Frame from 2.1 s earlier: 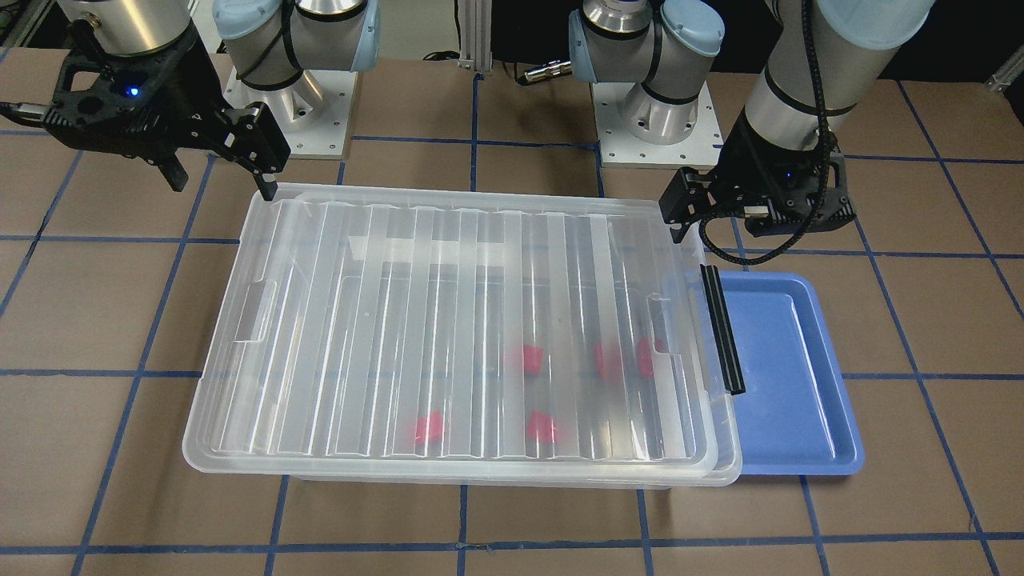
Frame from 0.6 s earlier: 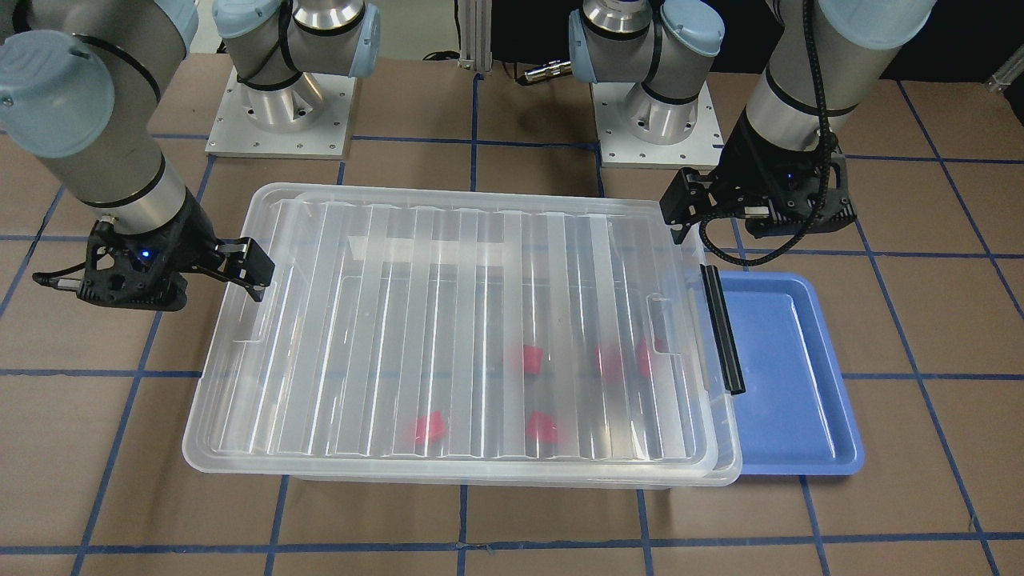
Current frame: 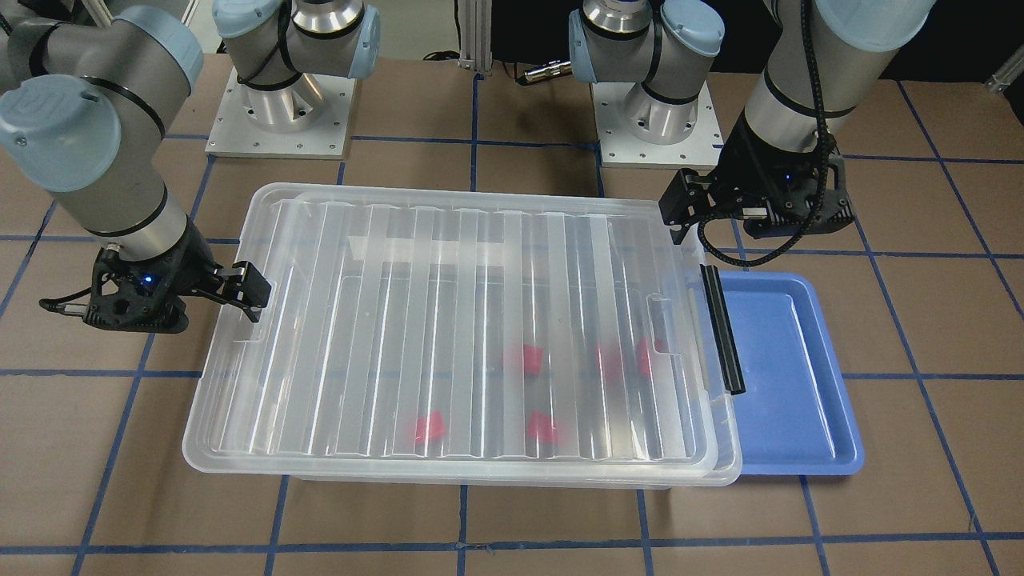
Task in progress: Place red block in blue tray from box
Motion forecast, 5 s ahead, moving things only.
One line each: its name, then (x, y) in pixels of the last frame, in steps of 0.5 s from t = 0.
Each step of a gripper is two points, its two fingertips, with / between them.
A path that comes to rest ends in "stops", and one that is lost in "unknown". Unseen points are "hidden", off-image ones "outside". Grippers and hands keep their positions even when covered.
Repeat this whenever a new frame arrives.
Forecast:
clear plastic box lid: (461, 330) (443, 330) (423, 329) (376, 327) (328, 324) (300, 323) (290, 322) (280, 321) stops
robot's left gripper: (749, 235)/(678, 239) (748, 237)/(678, 240) (755, 237)/(685, 242) (758, 243)/(688, 248) (747, 249)/(678, 254) (715, 267)/(646, 269) (675, 287)/(620, 290) (655, 293)/(611, 296) (638, 317)/(597, 320) (632, 334)/(591, 337) (628, 348)/(588, 351)
robot's right gripper: (255, 315)/(185, 312) (231, 319)/(162, 313) (198, 320)/(127, 315) (151, 319)/(79, 315) (98, 311)/(25, 307) (67, 305)/outside (61, 303)/outside (57, 303)/outside (54, 301)/outside (28, 296)/outside outside

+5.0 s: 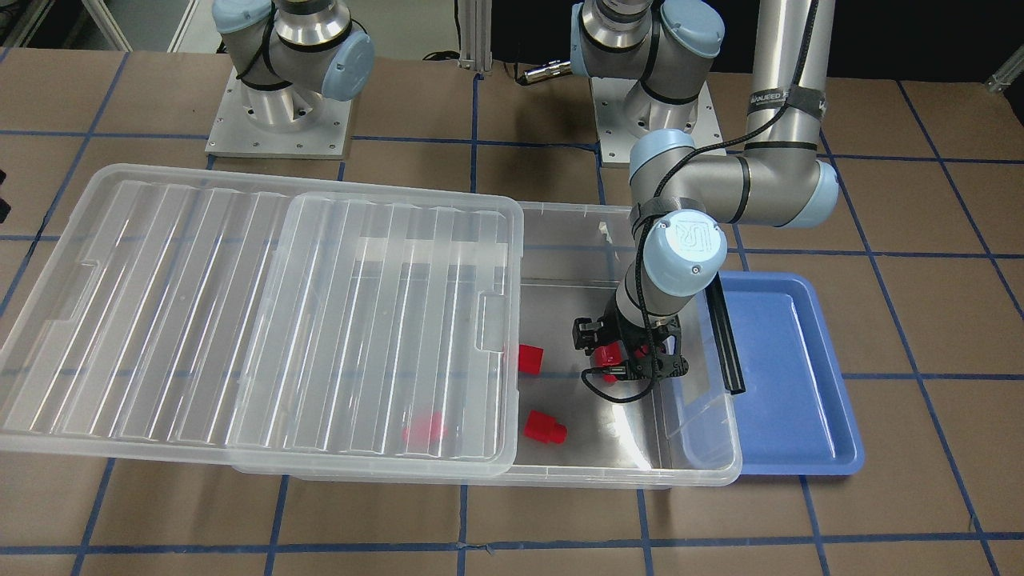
red block: (608, 362) (608, 362) (612, 362) (625, 363) (648, 363) (765, 341) (823, 334) (798, 348) (786, 355) (778, 358) (771, 362)
robot's left gripper: (628, 349)/(588, 352) (625, 354)/(587, 357) (613, 358)/(595, 359) (624, 365)/(608, 368) (662, 332)/(643, 335) (771, 314)/(752, 317) (834, 317)/(817, 318) (799, 341)/(783, 341) (779, 358)/(765, 358) (772, 362)/(758, 362) (785, 360)/(749, 360)
robot's right gripper: (1, 223)/outside (152, 201)/(65, 187) (258, 216)/(174, 199) (264, 219)/(180, 202) (263, 217)/(178, 201) (276, 214)/(192, 200) (277, 217)/(194, 203) (269, 222)/(184, 209) (271, 221)/(181, 218) stops

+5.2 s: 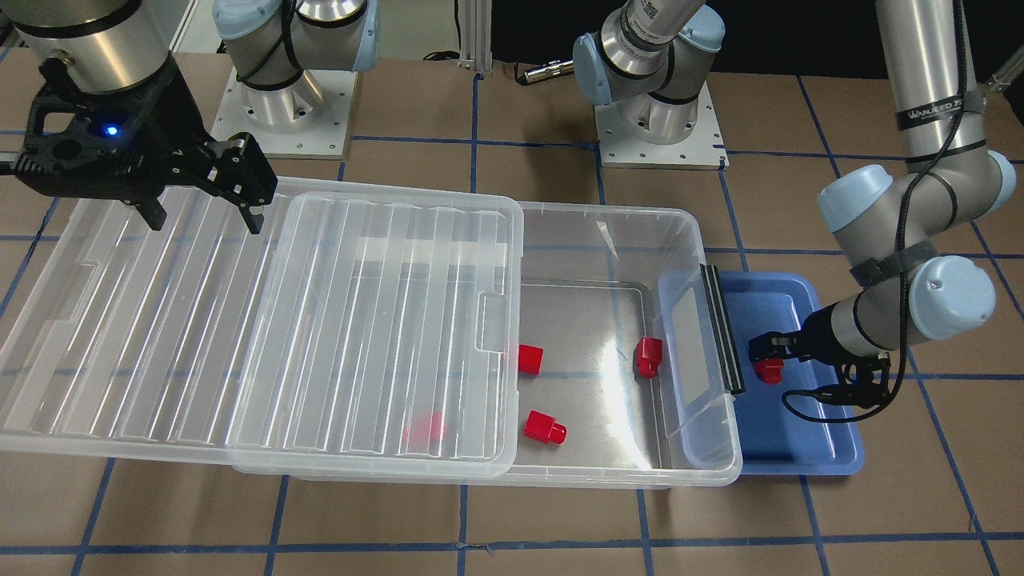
clear plastic box lid: (275, 320) (275, 320) (275, 320) (275, 320) (279, 321) (290, 322) (304, 323) (336, 325) (382, 327) (441, 330) (455, 330)
robot's left gripper: (791, 361)/(750, 360) (840, 338)/(780, 336) (822, 265)/(751, 261) (744, 241)/(673, 237) stops
robot's right gripper: (254, 227)/(164, 223) (129, 227)/(38, 223) (31, 230)/outside (18, 262)/outside (33, 278)/outside (45, 280)/outside (71, 285)/(1, 286) (104, 291)/(34, 292) (147, 296)/(77, 297) (204, 298)/(135, 296) (230, 299)/(162, 295)

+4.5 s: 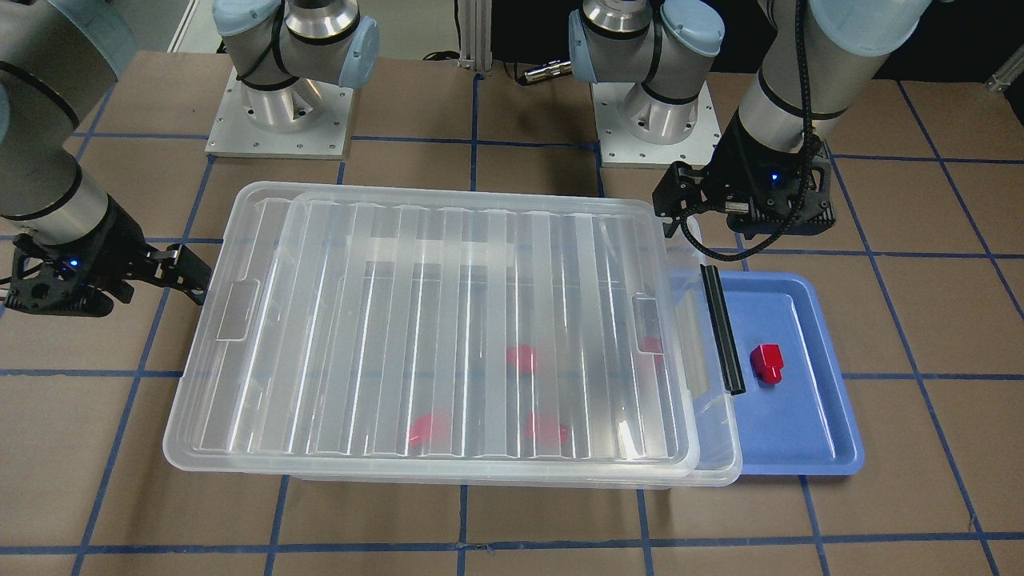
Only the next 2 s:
clear plastic box lid: (440, 330) (454, 330) (469, 331) stops
robot's right gripper: (200, 298)/(132, 296) (229, 299)/(162, 295) (212, 299)/(140, 295) (185, 227)/(105, 221) (271, 200)/(191, 191)

